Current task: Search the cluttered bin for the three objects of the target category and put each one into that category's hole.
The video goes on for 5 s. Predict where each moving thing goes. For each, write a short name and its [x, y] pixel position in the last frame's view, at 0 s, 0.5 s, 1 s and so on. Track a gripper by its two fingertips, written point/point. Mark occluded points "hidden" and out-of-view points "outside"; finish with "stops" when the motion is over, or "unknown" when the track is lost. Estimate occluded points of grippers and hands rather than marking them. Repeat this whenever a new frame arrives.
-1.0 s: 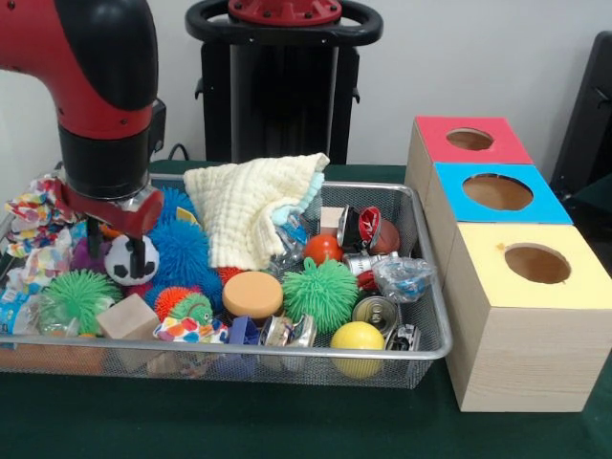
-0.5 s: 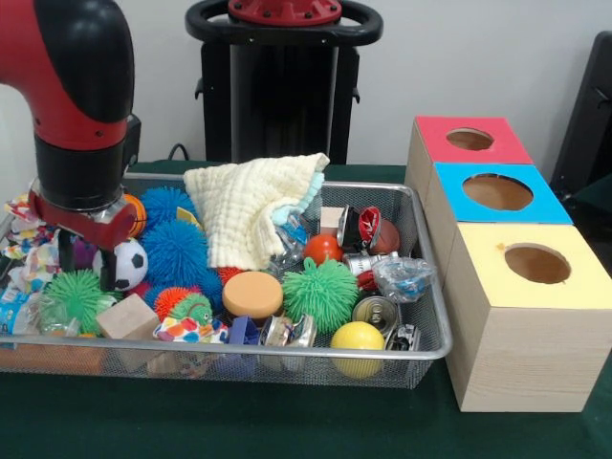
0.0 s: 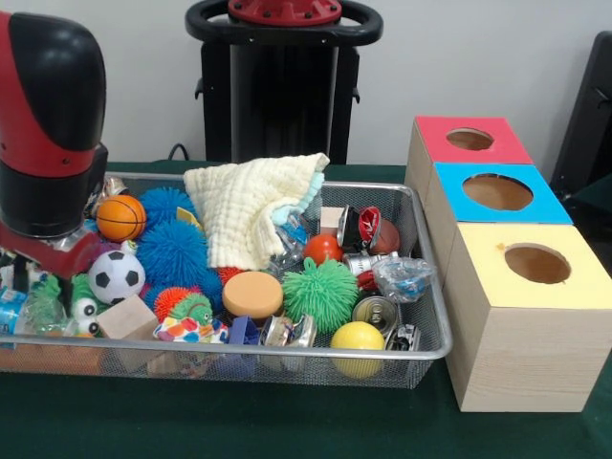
green spiky toy with eyes: [71, 305] [73, 307] [75, 308] [82, 309] [110, 311] [130, 306] [132, 302] [128, 292] [111, 307] stops
small soccer ball: [117, 277] [116, 278] [116, 278] [123, 276] [158, 265] [181, 265] [187, 266] [185, 269] [154, 271] stops
wooden cube: [130, 330] [130, 330] [130, 330] [133, 330] [149, 333] [161, 333] stops
colorful polka-dot cloth: [32, 247] [31, 249] hidden hidden [48, 233] [58, 233] [59, 232] [55, 229] [44, 237] [44, 238] [46, 242]
gripper: [58, 313]/[26, 298] [39, 332]/[7, 317] [39, 341]/[9, 325] [50, 337]/[23, 318] [119, 334]/[98, 313] [141, 323]/[125, 300] [141, 320]/[123, 297] [144, 287]/[122, 265] [129, 221]/[109, 196] [72, 218]/[53, 191] [20, 278]/outside

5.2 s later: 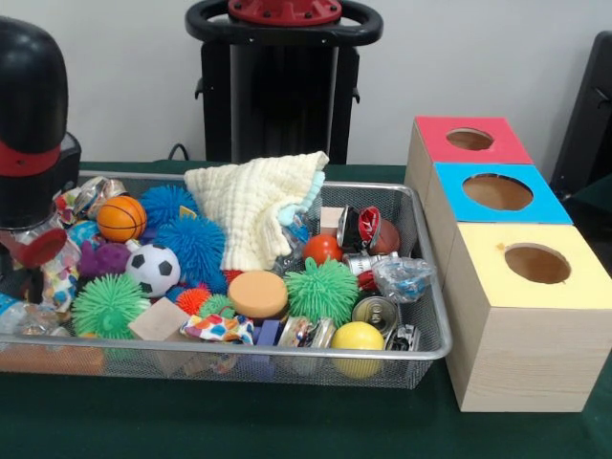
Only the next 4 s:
brown plush animal: [46, 304] [46, 304] hidden [56, 304] [61, 304] [63, 301] [72, 279] [88, 225] [105, 174]
colorful polka-dot cloth: [46, 244] [46, 246] [48, 248] [46, 247] [46, 247] [46, 245] [50, 239] [57, 233] [59, 231]
gripper: [28, 298]/[3, 278] [31, 312]/[7, 293] [48, 323]/[24, 306] [73, 334]/[49, 318] [71, 331]/[64, 326] [68, 329]/[68, 329] [73, 305]/[73, 305] [72, 248]/[72, 248] [114, 195]/[114, 195]

